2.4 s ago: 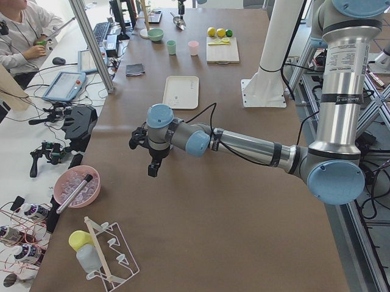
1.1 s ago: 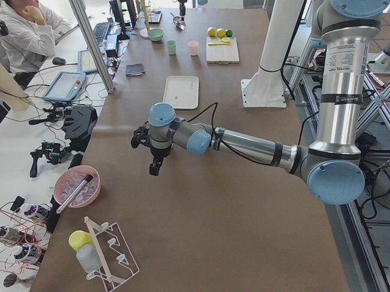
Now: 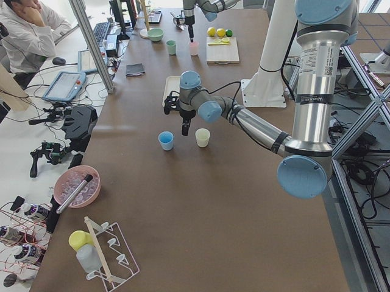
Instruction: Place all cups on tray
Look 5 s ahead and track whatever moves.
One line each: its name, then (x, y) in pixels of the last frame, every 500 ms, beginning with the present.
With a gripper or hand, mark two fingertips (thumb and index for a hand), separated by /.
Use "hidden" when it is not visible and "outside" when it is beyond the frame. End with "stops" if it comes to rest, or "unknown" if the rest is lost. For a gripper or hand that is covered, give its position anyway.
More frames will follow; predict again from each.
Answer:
pale yellow cup: (202, 137) (202, 137) (202, 137) (202, 136) (201, 132) (196, 119) (187, 99) stops
pink cup: (193, 48) (193, 48) (193, 48) (191, 52) (186, 60) hidden hidden hidden hidden hidden hidden
robot's left gripper: (185, 135)/(188, 121) (193, 134)/(195, 120) (198, 144)/(201, 130) (199, 148)/(201, 138) (200, 141)/(200, 140) (195, 121)/(196, 121) (184, 102)/(184, 101) (184, 98)/(184, 98) (186, 97)/(186, 96) (182, 100)/(182, 89) (173, 100)/(174, 89)
robot's right gripper: (192, 44)/(191, 40) (193, 45)/(192, 42) (193, 45)/(193, 45) (189, 46)/(189, 46) (184, 53)/(184, 53) (185, 65)/(185, 65) (186, 68)/(186, 67) (175, 53)/(176, 49) (165, 38)/(166, 33) (170, 42)/(169, 37) (173, 47)/(172, 43)

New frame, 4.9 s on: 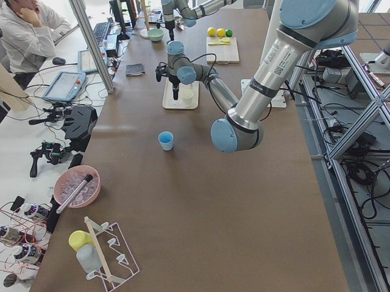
blue cup: (166, 141) (166, 141) (166, 141) (166, 140) (167, 140) (168, 136) (169, 122) (170, 108) (171, 96) stops
green cup: (171, 47) (171, 47) (169, 53) (171, 61) (173, 69) (175, 75) hidden hidden hidden hidden hidden
human hand (person's right) on the left: (19, 12)/(21, 8) (19, 12)/(21, 8) (18, 13)/(21, 8) (18, 13)/(20, 9) (17, 13)/(19, 9) (17, 13)/(19, 9) (17, 13)/(19, 9) (17, 13)/(19, 9) (20, 12)/(21, 8) (35, 7)/(35, 2) (37, 7)/(38, 2)
robot's left gripper: (175, 100)/(176, 88) (161, 110)/(164, 98) (155, 134)/(160, 122) (158, 147)/(163, 134) (162, 150)/(166, 139) (169, 140)/(169, 140) (169, 112)/(169, 112) (170, 98)/(171, 97) (169, 98)/(170, 94) (159, 110)/(164, 99) (147, 150)/(156, 137)
robot's right gripper: (173, 47)/(172, 42) (171, 46)/(171, 46) (169, 51)/(169, 51) (173, 65)/(173, 65) (176, 71)/(176, 71) (170, 64)/(171, 60) (166, 53)/(167, 49) (168, 47)/(168, 42) (168, 46)/(169, 41) (167, 37)/(168, 32) (171, 25)/(171, 20)

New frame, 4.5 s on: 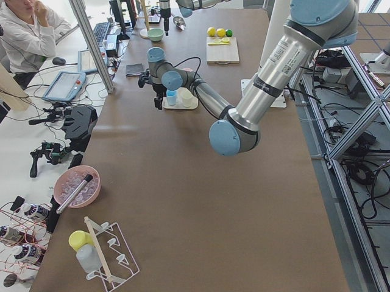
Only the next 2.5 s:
human hand (person's right) on the left: (35, 7)/(35, 2) (37, 7)/(38, 2) (39, 7)/(41, 2) (35, 7)/(36, 2) (28, 6)/(29, 1) (23, 6)/(24, 1)
robot's left gripper: (160, 109)/(165, 98) (148, 147)/(157, 134) (159, 189)/(168, 172) (167, 193)/(174, 175) stops
robot's right gripper: (167, 38)/(168, 33) (170, 26)/(170, 21) (176, 18)/(176, 13) stops

